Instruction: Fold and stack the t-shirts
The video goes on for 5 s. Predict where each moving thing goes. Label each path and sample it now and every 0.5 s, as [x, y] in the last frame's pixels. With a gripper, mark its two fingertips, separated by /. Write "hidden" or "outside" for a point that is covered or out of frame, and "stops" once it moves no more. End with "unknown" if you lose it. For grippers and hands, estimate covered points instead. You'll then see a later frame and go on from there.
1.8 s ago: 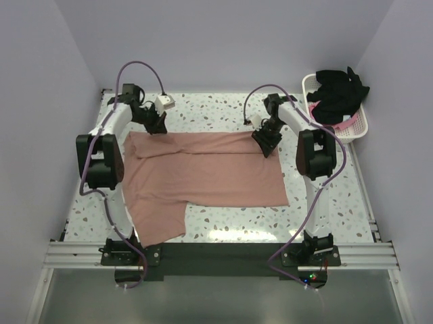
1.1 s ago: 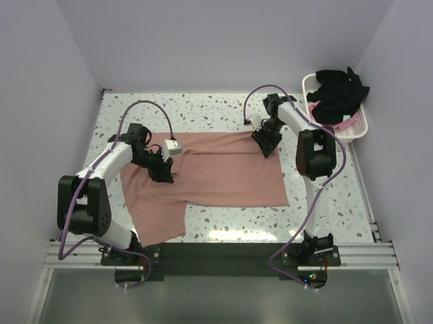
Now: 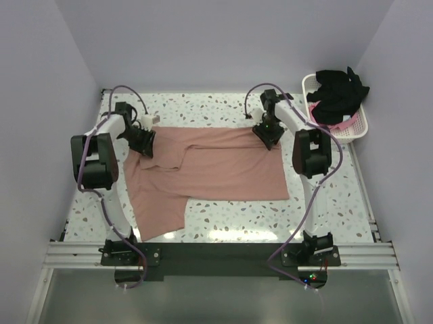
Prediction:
dusty pink t-shirt: [197, 171] [196, 154] [196, 152] [196, 152] [196, 152] [196, 152] [196, 152] [195, 159] [197, 155] [200, 148] [201, 146]
robot's left gripper: [147, 155]/[152, 157] [146, 134]/[155, 141] [143, 167]/[148, 178] [143, 176]/[147, 187] [143, 188]/[146, 198] [140, 182]/[143, 191] [138, 184]/[139, 189] [137, 197]/[137, 197] [140, 170]/[140, 170] [140, 149]/[140, 149] [142, 142]/[142, 142]
robot's right gripper: [270, 149]/[275, 144] [265, 145]/[277, 132] [272, 179]/[276, 170] [275, 187]/[278, 180] [276, 182]/[277, 181] [276, 181]/[276, 180] [276, 180]/[276, 180] [280, 187]/[280, 187] [280, 171]/[280, 171] [281, 155]/[281, 155] [281, 152]/[281, 152]

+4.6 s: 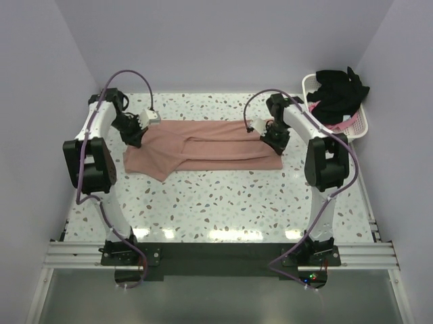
robot's left gripper: [141, 146]/[141, 146] [142, 142]/[142, 142] [143, 140]/[143, 140] [142, 136]/[144, 140] [145, 150]/[152, 155] [166, 159]/[171, 163] [172, 156]/[175, 158] [177, 143]/[177, 143] [182, 137]/[183, 138] [156, 130]/[163, 132] [143, 150]/[149, 150]
robot's right gripper: [280, 154]/[280, 154] [281, 151]/[281, 151] [280, 152]/[280, 151] [279, 151]/[283, 144] [273, 159]/[277, 155] [270, 163]/[274, 159] [270, 164]/[274, 161] [270, 164]/[274, 160] [270, 164]/[274, 161] [267, 163]/[272, 160] [215, 146]/[220, 144]

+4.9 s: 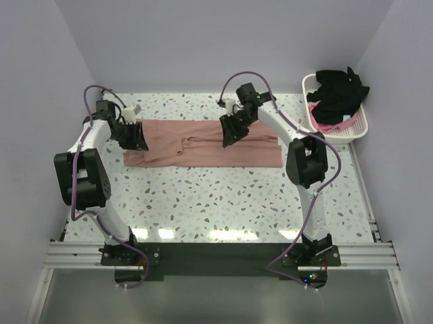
robot's left gripper: [142, 149]/[148, 149] [144, 158]/[150, 157] [145, 157]/[150, 156] [146, 151]/[152, 149] [146, 143]/[152, 141] [144, 143]/[151, 141] [144, 142]/[146, 141] [145, 135]/[145, 135] [146, 128]/[147, 128] [140, 130]/[145, 129] [163, 151]/[166, 152]
robot's right gripper: [223, 147]/[228, 144] [187, 153]/[194, 152] [178, 152]/[184, 152] [179, 152]/[179, 152] [179, 152]/[179, 152] [179, 152]/[179, 152] [179, 152]/[179, 152] [179, 152]/[179, 152] [179, 151]/[179, 151] [180, 150]/[185, 150] [232, 128]/[240, 126]

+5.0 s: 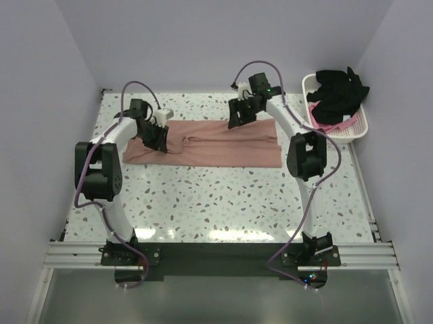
dusty pink t-shirt: [203, 143] [206, 142] [207, 142] [208, 144] [211, 166] [214, 157] stops
robot's left gripper: [163, 150]/[166, 151] [157, 153]/[159, 153] [162, 118]/[167, 120] [164, 125]/[169, 127] [169, 132]/[173, 134] [194, 119]/[198, 121] [186, 119]/[193, 127] [206, 192]/[202, 206] [217, 208]/[211, 219] [217, 211]/[216, 214] [215, 212]/[215, 212]
robot's right gripper: [228, 129]/[236, 126] [256, 143]/[259, 141] [231, 182]/[234, 179] [246, 160]/[248, 159] [239, 202]/[241, 200] [227, 175]/[231, 171] [232, 163]/[236, 159] [231, 163]/[235, 160] [230, 161]/[236, 159] stops

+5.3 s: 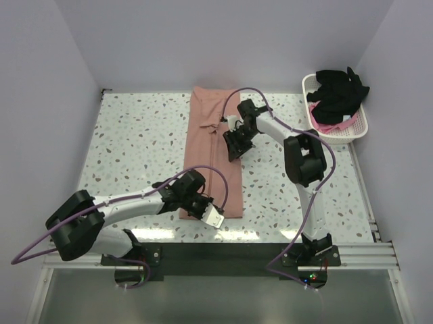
dusty pink t-shirt: [214, 155] [214, 155] [214, 155] [214, 155] [214, 155] [214, 155] [214, 159] [215, 151] [215, 143] [215, 136] [215, 136]
robot's left gripper: [213, 214]/[213, 214] [213, 212]/[210, 218] [204, 153]/[207, 182] [186, 205]/[180, 221] [186, 212]/[179, 222] [186, 215]/[182, 220] [191, 219]/[191, 219] [196, 184]/[196, 184] [198, 151]/[198, 151] [199, 132]/[199, 132] [192, 124]/[194, 132]
robot's right gripper: [230, 160]/[235, 157] [231, 159]/[237, 155] [238, 126]/[251, 103] [241, 215]/[236, 197] [244, 221]/[239, 211] [239, 218]/[234, 210] [237, 218]/[237, 218] [235, 186]/[235, 186] [236, 154]/[236, 154] [235, 136]/[235, 136] [237, 140]/[237, 127]

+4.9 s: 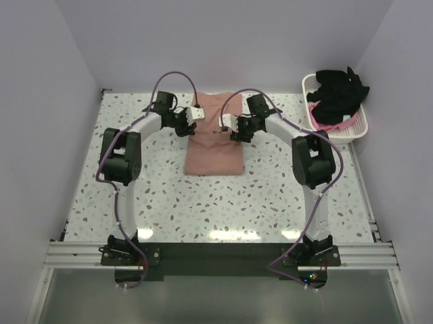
dusty pink t-shirt: [215, 136] [215, 136] [215, 136] [215, 135] [217, 141] [220, 163] [223, 169] [225, 168] [223, 188] [223, 196] [223, 196]
robot's left gripper: [193, 126]/[195, 133] [183, 143]/[185, 152] [191, 166]/[190, 175] [191, 172]/[191, 173] [192, 143]/[192, 143] [190, 195]/[190, 195] [197, 164]/[197, 164] [200, 151]/[200, 151] [197, 179]/[197, 180] [207, 170]/[206, 180] [220, 173]/[220, 181]
robot's right gripper: [237, 140]/[236, 130] [240, 144]/[239, 134] [238, 178]/[236, 171] [237, 172]/[236, 171] [236, 152]/[236, 151] [245, 189]/[245, 189] [250, 163]/[250, 163] [245, 151]/[246, 150] [244, 182]/[244, 179] [232, 161]/[234, 158] [221, 164]/[224, 163]

